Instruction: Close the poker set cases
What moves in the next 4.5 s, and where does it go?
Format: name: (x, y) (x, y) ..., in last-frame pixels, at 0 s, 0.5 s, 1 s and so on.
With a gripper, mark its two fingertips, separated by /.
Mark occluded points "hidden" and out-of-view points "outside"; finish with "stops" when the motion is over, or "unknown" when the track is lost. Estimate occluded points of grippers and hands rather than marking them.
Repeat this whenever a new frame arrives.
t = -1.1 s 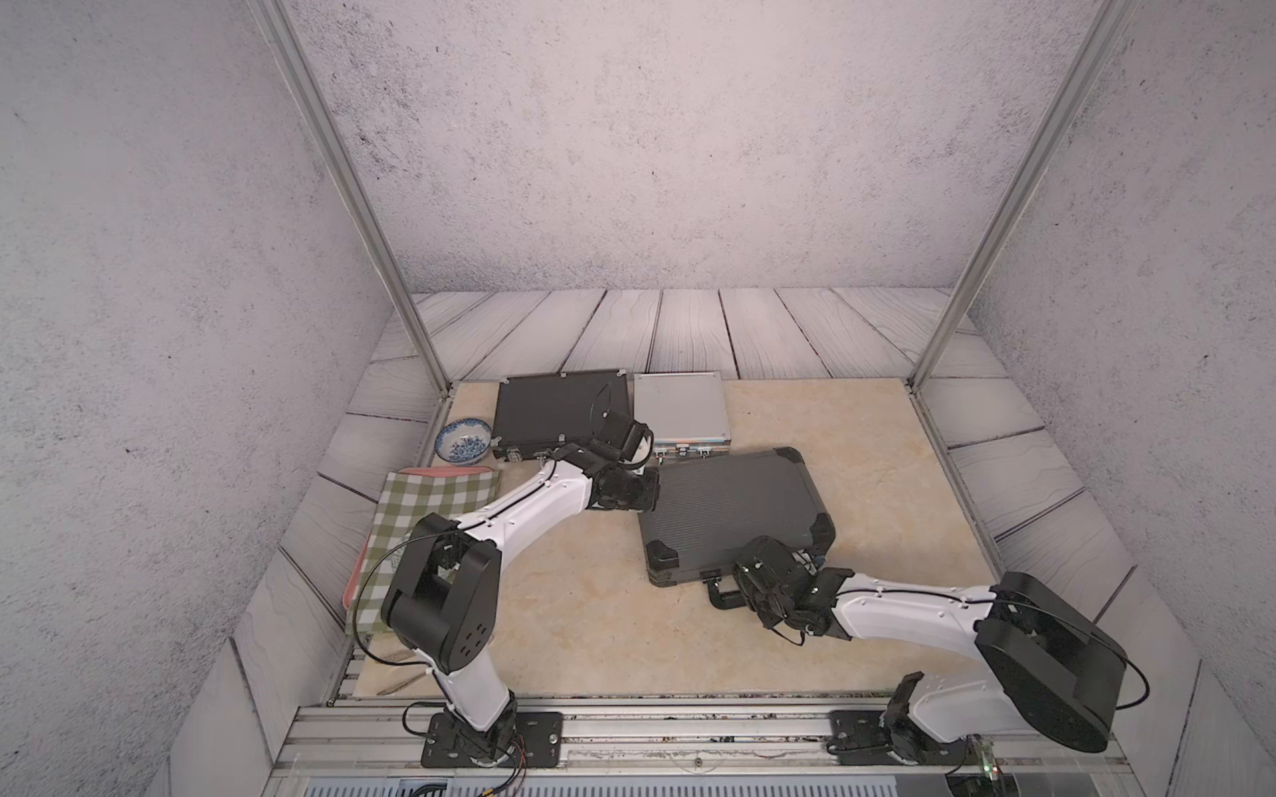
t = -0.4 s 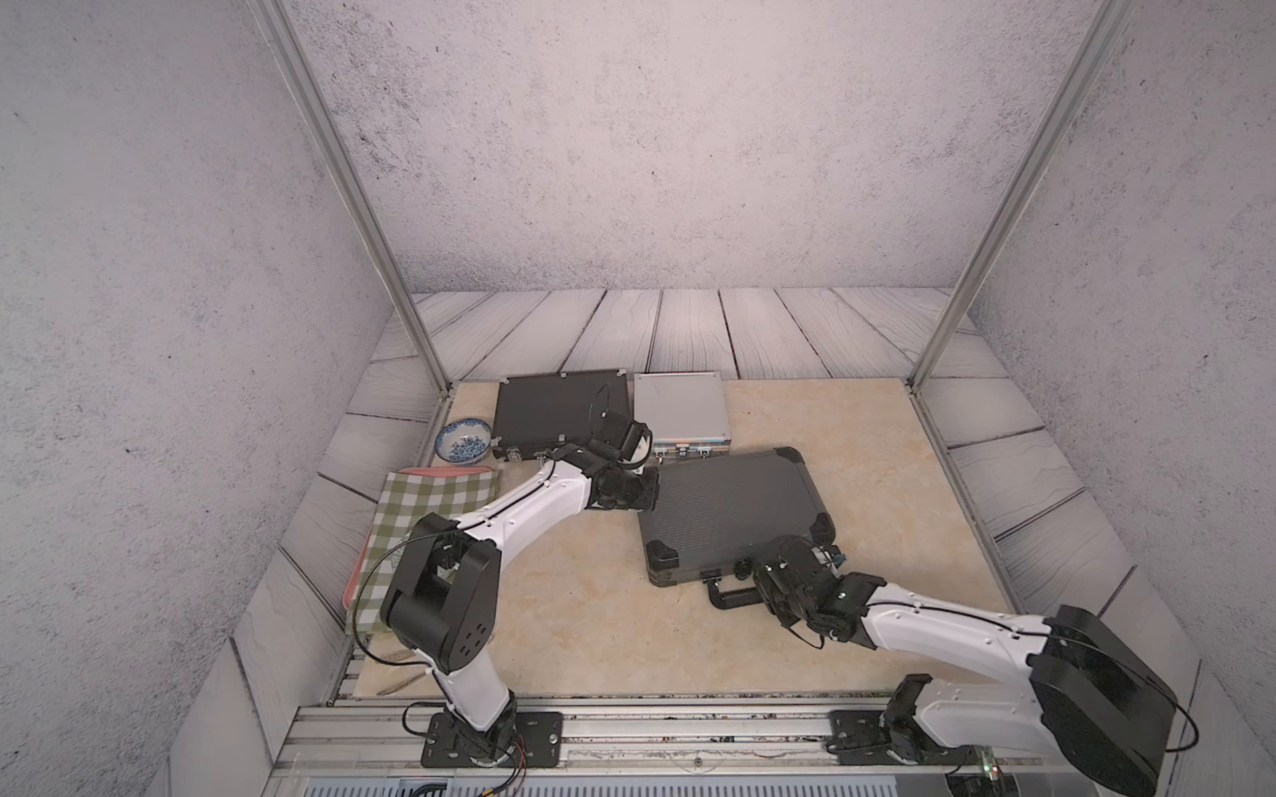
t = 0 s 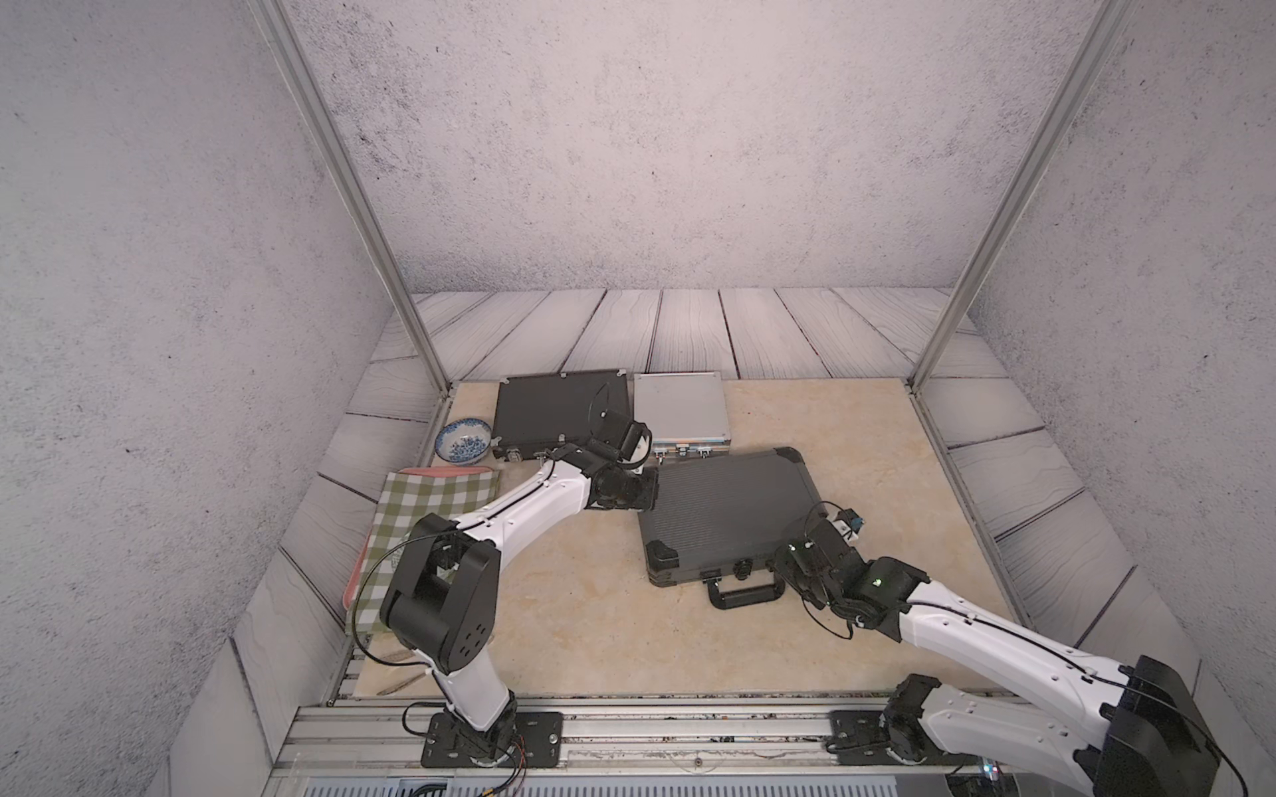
robot's left gripper: (648, 497)/(652, 498) (621, 507)/(638, 507) (622, 516)/(647, 514) (631, 520)/(658, 516) (637, 516)/(661, 511) (621, 496)/(640, 490) (614, 498)/(638, 494) (538, 461)/(589, 453) (467, 485)/(520, 473) (469, 499)/(520, 490)
robot's right gripper: (778, 550)/(791, 563) (784, 504)/(820, 520) (790, 505)/(832, 522) (787, 508)/(823, 523) (786, 508)/(817, 521) (760, 511)/(791, 523) (758, 518)/(802, 529) (807, 476)/(857, 488) (856, 482)/(909, 495) (864, 485)/(915, 500)

